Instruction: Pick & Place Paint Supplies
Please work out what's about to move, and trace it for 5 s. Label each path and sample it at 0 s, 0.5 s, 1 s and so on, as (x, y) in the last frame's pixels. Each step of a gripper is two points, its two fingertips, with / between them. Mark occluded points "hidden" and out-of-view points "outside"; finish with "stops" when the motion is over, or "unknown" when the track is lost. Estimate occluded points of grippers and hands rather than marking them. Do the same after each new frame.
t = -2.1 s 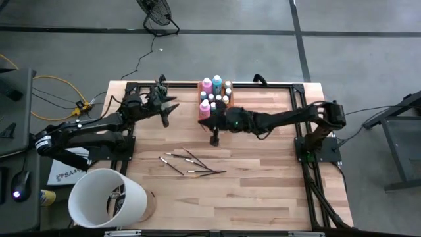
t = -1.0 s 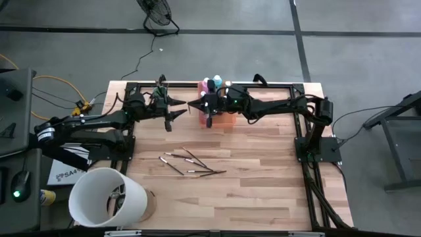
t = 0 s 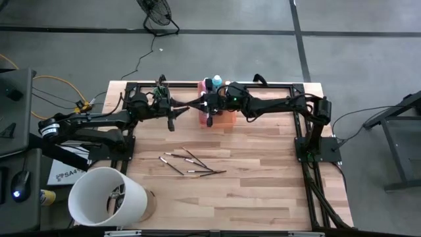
thin paintbrush: (187, 107) (178, 101) (168, 94) (162, 90) stops
robot's left gripper: (189, 104)/(190, 107) (188, 101)/(189, 102) (171, 84)/(171, 84) (159, 82)/(160, 82) (158, 84)/(160, 84) (156, 82)/(162, 84) (164, 85)/(172, 89) (174, 98)/(179, 105) (174, 98)/(179, 105) (178, 104)/(181, 111) (177, 121)/(178, 128)
robot's right gripper: (188, 103)/(188, 103) (190, 105)/(190, 103) (204, 102)/(205, 93) (204, 102)/(205, 93) (204, 102)/(205, 93) (212, 109)/(212, 101) (226, 133)/(226, 125) (236, 135)/(236, 128) (250, 132)/(250, 126) (253, 133)/(254, 127) (253, 133)/(254, 128)

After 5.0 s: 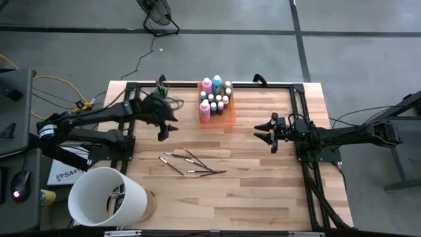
long black paintbrush: (195, 158) (195, 158) (195, 158) (195, 158) (195, 158) (195, 158) (195, 158) (196, 156) (195, 142) (187, 121) (179, 108)
robot's left gripper: (177, 121)/(178, 128) (184, 135)/(181, 143) (183, 142)/(179, 149) (184, 146)/(181, 150) (183, 146)/(180, 150) (180, 146)/(178, 150) (180, 146)/(177, 149) (178, 148)/(178, 148) (179, 136)/(179, 136) (171, 110)/(171, 110) (170, 99)/(170, 99)

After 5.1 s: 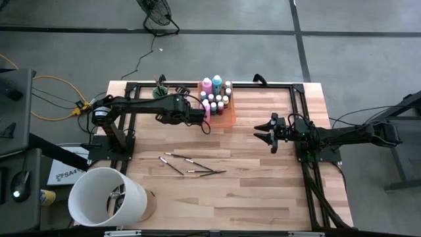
long black paintbrush: (178, 105) (176, 104) hidden hidden hidden (155, 73) (148, 71) (151, 78) hidden hidden hidden
robot's left gripper: (170, 96)/(170, 96) (170, 90)/(170, 90) (163, 79)/(163, 79) (155, 73)/(155, 73) (150, 70)/(150, 70) (137, 63)/(137, 63) (119, 62)/(119, 62) (122, 69)/(122, 69) (136, 73)/(136, 73) (144, 77)/(144, 77) (149, 76)/(144, 80)

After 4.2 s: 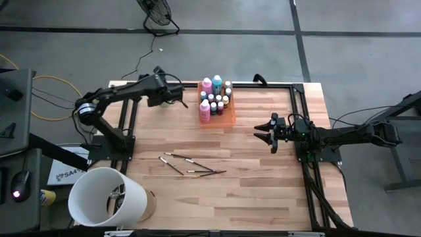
robot's left gripper: (140, 75)/(140, 75) (145, 77)/(144, 78) (154, 77)/(148, 82) (157, 76)/(152, 82) (157, 115)/(155, 123) (144, 146)/(141, 150) (161, 153)/(155, 158) (162, 155)/(157, 160) (159, 156)/(155, 160) (157, 158)/(155, 160) (155, 160)/(155, 160)

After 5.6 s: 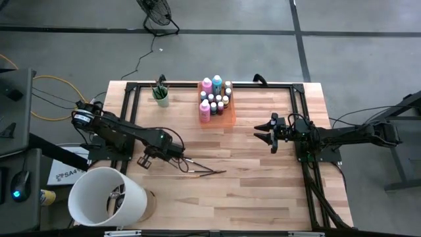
black paintbrush with silver ferrule: (166, 161) (164, 137) hidden hidden hidden hidden hidden hidden hidden (159, 90) (159, 90)
robot's left gripper: (152, 151)/(152, 151) (158, 125)/(158, 125) (155, 96)/(155, 96) (155, 79)/(155, 79) (147, 73)/(147, 73) (150, 75)/(150, 75) (153, 76)/(148, 79) (156, 79)/(150, 84) (155, 125)/(153, 133) (161, 149)/(158, 156) (167, 149)/(164, 156)

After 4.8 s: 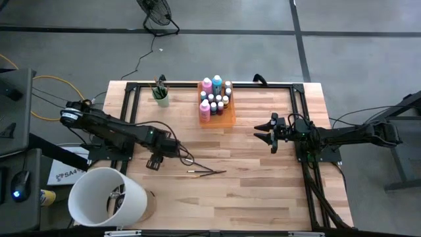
short black paintbrush: (178, 156) (178, 156) (178, 156) (178, 156) (178, 156) (176, 157) (176, 152) (177, 135) (177, 120) hidden hidden
robot's left gripper: (164, 150)/(162, 157) (165, 150)/(162, 157) (166, 150)/(163, 157) (166, 150)/(164, 156) (165, 150)/(163, 155) (162, 156)/(162, 156) (163, 152)/(163, 152) (168, 134)/(168, 134) (153, 105)/(153, 105) (149, 90)/(149, 90) (148, 83)/(148, 83)

